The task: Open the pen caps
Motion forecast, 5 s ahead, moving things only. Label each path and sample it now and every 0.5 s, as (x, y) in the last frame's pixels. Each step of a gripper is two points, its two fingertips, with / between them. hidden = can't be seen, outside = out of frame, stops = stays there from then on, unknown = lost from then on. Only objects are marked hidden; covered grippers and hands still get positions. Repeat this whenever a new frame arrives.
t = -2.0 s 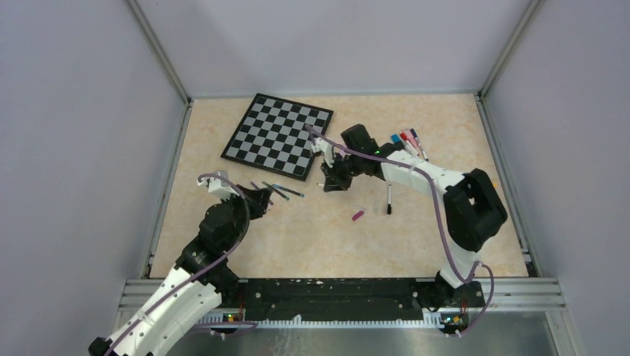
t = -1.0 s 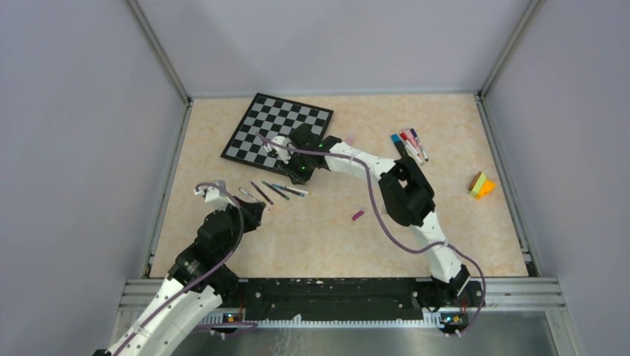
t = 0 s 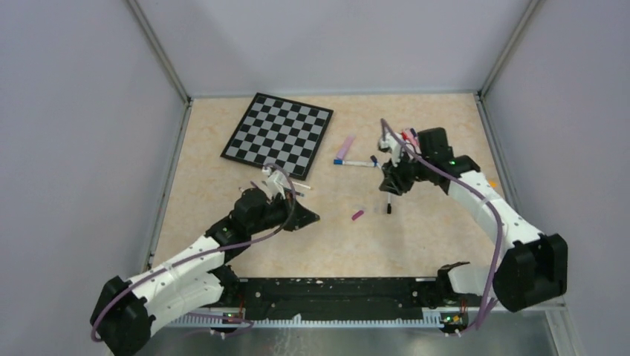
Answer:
yellow pen cap: hidden (362, 212) (382, 209) hidden hidden hidden hidden hidden (390, 206) (390, 203) (393, 200)
robot's left gripper: (318, 216)/(318, 216) (361, 215)/(361, 215) (391, 208)/(391, 208) (403, 207)/(403, 207) (396, 210)/(403, 211) (396, 209)/(404, 211) (397, 206)/(406, 207) (396, 201)/(404, 199) (386, 205)/(393, 201) (387, 203)/(392, 197) (391, 200)/(395, 193)
robot's right gripper: (379, 188)/(383, 181) (409, 185)/(419, 180) (418, 181)/(430, 178) (421, 179)/(433, 177) (421, 179)/(433, 177) (420, 180)/(432, 178) (415, 184)/(427, 182) (408, 191)/(420, 185) (400, 197)/(408, 186) (393, 208)/(399, 195) (392, 203)/(398, 190)

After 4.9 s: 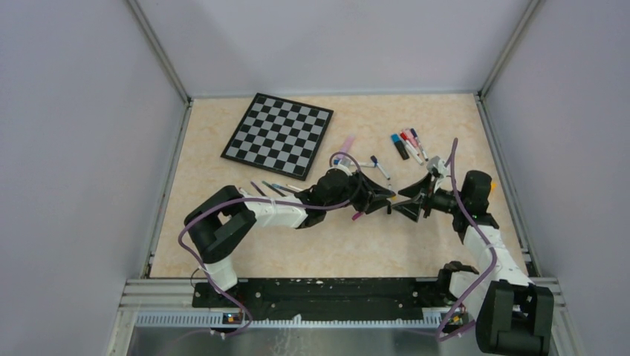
yellow pen cap: (393, 200) (394, 202) hidden (352, 196) (352, 196) (352, 196) (352, 196) (352, 197) (372, 195) (394, 196) (399, 202)
robot's left gripper: (391, 200)/(394, 193) (393, 203)/(396, 196) (388, 205)/(392, 199) (327, 185)/(343, 181) (289, 196)/(311, 198) (278, 199)/(302, 200) (272, 200)/(297, 200) (272, 201)/(296, 201) (273, 202)/(296, 201) (284, 205)/(305, 203) (286, 205)/(306, 202)
robot's right gripper: (392, 204)/(398, 191) (392, 201)/(397, 189) (392, 205)/(396, 194) (397, 200)/(406, 190) (382, 199)/(387, 183) (364, 198)/(358, 184) (356, 198)/(352, 191) (353, 197)/(353, 196) (357, 190)/(357, 189) (399, 202)/(400, 201) (402, 204)/(407, 201)

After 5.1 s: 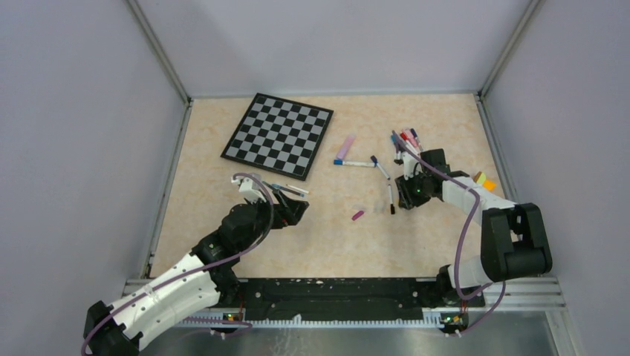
white marker with black tip: (391, 196) (391, 196) (391, 196) (391, 196) (391, 196) (390, 196) (387, 194) (383, 188) (380, 186) stops
black pen cap: (393, 209) (393, 209) (393, 209) (393, 209) (393, 209) (393, 210) (390, 208) (386, 203) (382, 201) (378, 199) (375, 202)
robot's left gripper: (286, 205)/(306, 202) (286, 205)/(306, 202) (286, 205)/(306, 202) (286, 205)/(306, 202) (286, 205)/(305, 203) (287, 206)/(307, 202) (302, 206)/(320, 204) (339, 201)/(357, 202) (369, 201)/(389, 200) (376, 198)/(383, 197) (380, 200)/(382, 200)
robot's right gripper: (401, 205)/(408, 201) (396, 199)/(404, 195) (387, 186)/(396, 185) (389, 190)/(394, 190) (389, 193)/(392, 193) (388, 194)/(391, 194) (387, 192)/(388, 192) (380, 182)/(382, 182) (377, 179)/(377, 179) stops

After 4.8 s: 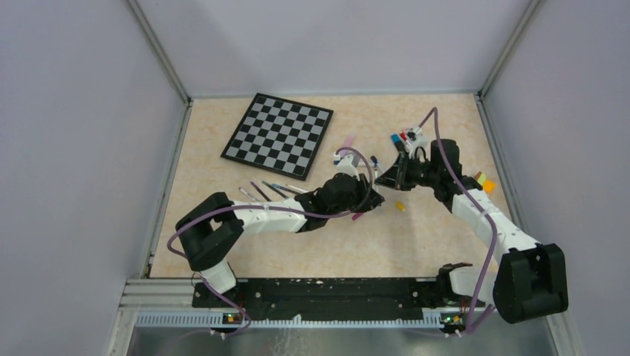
white marker with black tip: (376, 183) (373, 190) (371, 197) (368, 204) (368, 206) (368, 208) (368, 208) (368, 207) (367, 207) (370, 196) (365, 180)
black pen cap: (378, 199) (371, 206) (364, 213) (357, 220) (357, 221) (357, 221) (356, 221) (356, 219) (357, 217) (343, 220) (318, 216)
robot's left gripper: (381, 199)/(383, 199) (369, 206)/(370, 207) (357, 215)/(358, 217) (360, 222)/(361, 224) (361, 225)/(362, 226) (346, 208)/(361, 227) (338, 210)/(348, 224) (351, 213)/(357, 220) (362, 219)/(363, 220) (353, 213)/(353, 213) (320, 221)/(320, 221)
robot's right gripper: (376, 180)/(377, 180) (376, 191)/(384, 182) (373, 204)/(371, 191) (365, 213)/(362, 202) (362, 217)/(362, 215) (363, 215)/(363, 213) (367, 209)/(366, 208) (366, 205)/(366, 205) (365, 206)/(365, 205) (368, 193)/(367, 193) (367, 179)/(367, 178)

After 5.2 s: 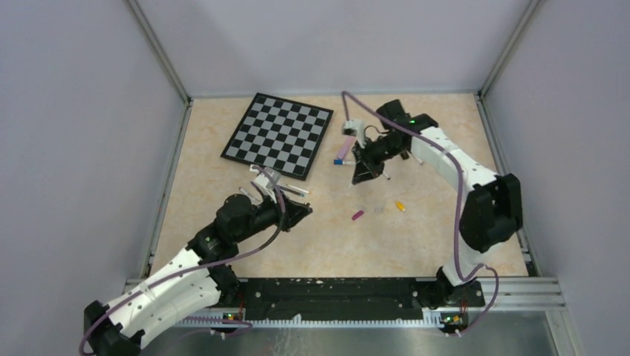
white marker with black tip: (354, 178) (327, 182) (324, 195) (325, 213) (328, 227) hidden (319, 226) (314, 185) (312, 189) stops
black pen cap: (308, 206) (282, 204) (270, 204) (270, 204) (271, 204) (272, 203) (272, 202) (274, 201) (278, 201) (291, 204) (316, 211)
robot's left gripper: (310, 208)/(310, 208) (282, 206)/(283, 206) (270, 206)/(271, 206) (270, 206)/(270, 206) (274, 205)/(274, 205) (275, 205)/(275, 205) (275, 203)/(275, 203) (278, 202)/(278, 202) (282, 204)/(282, 204) (291, 205)/(291, 205) (323, 219)/(323, 219)
robot's right gripper: (353, 182)/(353, 181) (330, 185)/(330, 183) (324, 194)/(325, 190) (320, 197)/(320, 191) (336, 237)/(334, 219) (333, 246)/(331, 239) (326, 226)/(326, 226) (314, 187)/(314, 187) (309, 187)/(311, 184) (317, 192)/(321, 180) (381, 191)/(389, 180)

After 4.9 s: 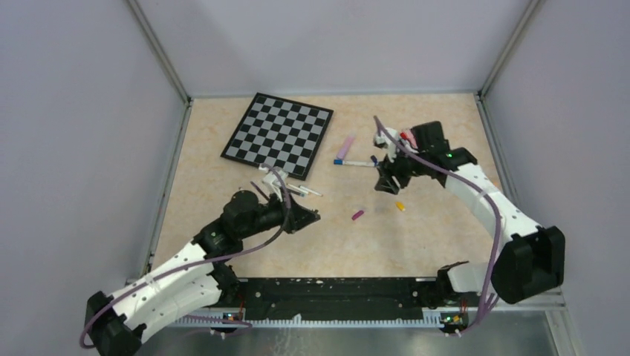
black pen cap: (316, 211) hidden hidden hidden hidden hidden hidden (406, 222) (425, 233) (431, 236) (431, 236)
robot's left gripper: (319, 216)/(319, 216) (369, 221)/(369, 221) (396, 209)/(396, 210) (395, 211)/(398, 212) (391, 211)/(399, 213) (389, 208)/(399, 210) (387, 197)/(397, 198) (386, 200)/(395, 198) (365, 204)/(376, 205) (320, 196)/(342, 203) (308, 197)/(330, 204)
robot's right gripper: (374, 188)/(381, 176) (410, 185)/(424, 177) (424, 178)/(440, 173) (425, 178)/(441, 174) (425, 178)/(441, 174) (420, 182)/(435, 176) (413, 192)/(426, 183) (408, 221)/(417, 201) (440, 232)/(446, 213) (431, 242)/(429, 221) (430, 241)/(428, 232)

